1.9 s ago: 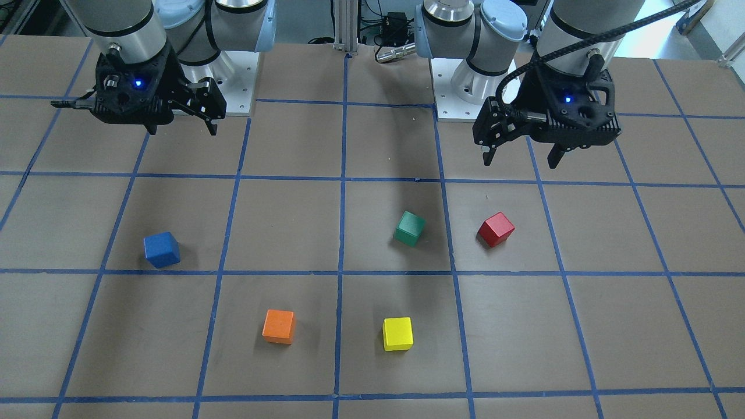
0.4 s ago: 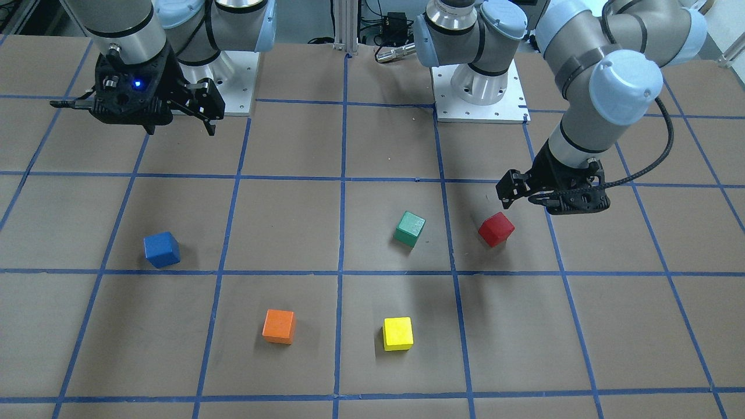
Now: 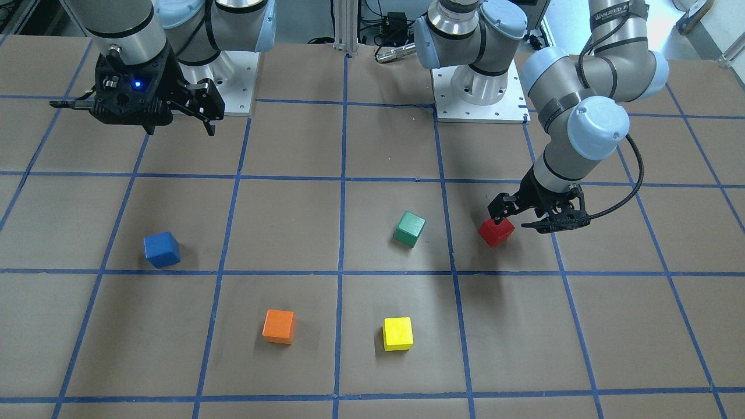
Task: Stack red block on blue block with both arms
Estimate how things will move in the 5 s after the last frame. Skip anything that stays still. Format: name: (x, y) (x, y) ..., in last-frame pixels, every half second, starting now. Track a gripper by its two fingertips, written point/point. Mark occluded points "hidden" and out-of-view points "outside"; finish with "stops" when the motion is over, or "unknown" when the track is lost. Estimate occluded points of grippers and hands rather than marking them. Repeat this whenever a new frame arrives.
red block: (496, 229) (495, 231) (492, 233) (489, 236) (427, 243) (383, 256) (349, 266) stops
robot's left gripper: (534, 213)/(497, 220) (516, 214)/(482, 224) (511, 224)/(490, 231) (500, 229)/(478, 233) (434, 237)/(408, 234) (376, 253)/(351, 250) (365, 261)/(341, 260) (377, 257)/(335, 254) (466, 243)/(419, 239) (522, 208)/(470, 205) (539, 184)/(482, 182)
robot's right gripper: (211, 133)/(156, 132) (211, 134)/(156, 132) (212, 135)/(156, 134) (211, 135)/(155, 134) (210, 136)/(154, 135) (208, 136)/(152, 135) (205, 137)/(149, 136) (204, 140)/(149, 139) (209, 164)/(155, 162) (274, 213)/(222, 217) (349, 238)/(301, 241)

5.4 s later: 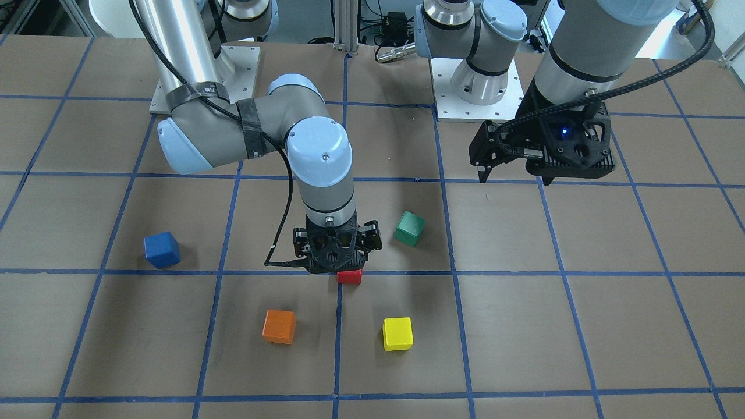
red block: (349, 268) (349, 268) (349, 268) (328, 260) (302, 251) (215, 238) (164, 241) (137, 242) (146, 240) stops
robot's right gripper: (363, 255)/(318, 259) (363, 263)/(321, 266) (365, 268)/(324, 272) (361, 270)/(336, 273) (327, 257)/(299, 257) (209, 237)/(179, 240) (144, 239)/(114, 246) (156, 243)/(128, 250) (161, 240)/(133, 248) stops

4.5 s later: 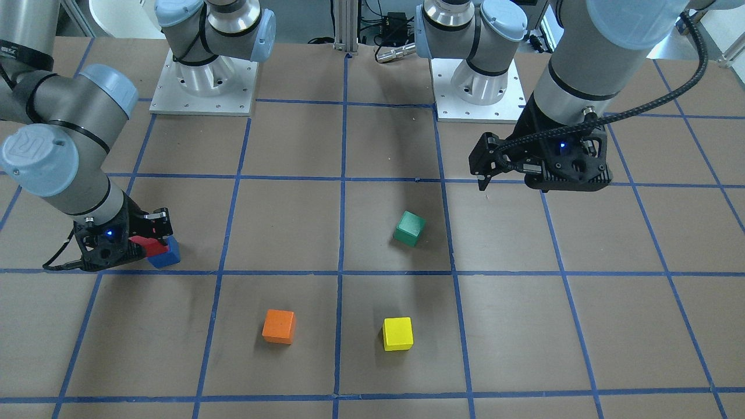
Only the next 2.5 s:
robot's right gripper: (164, 242)/(137, 249) (167, 241)/(135, 249) (168, 224)/(120, 237) (145, 165)/(87, 174) (186, 150)/(127, 151) (206, 142)/(149, 142)

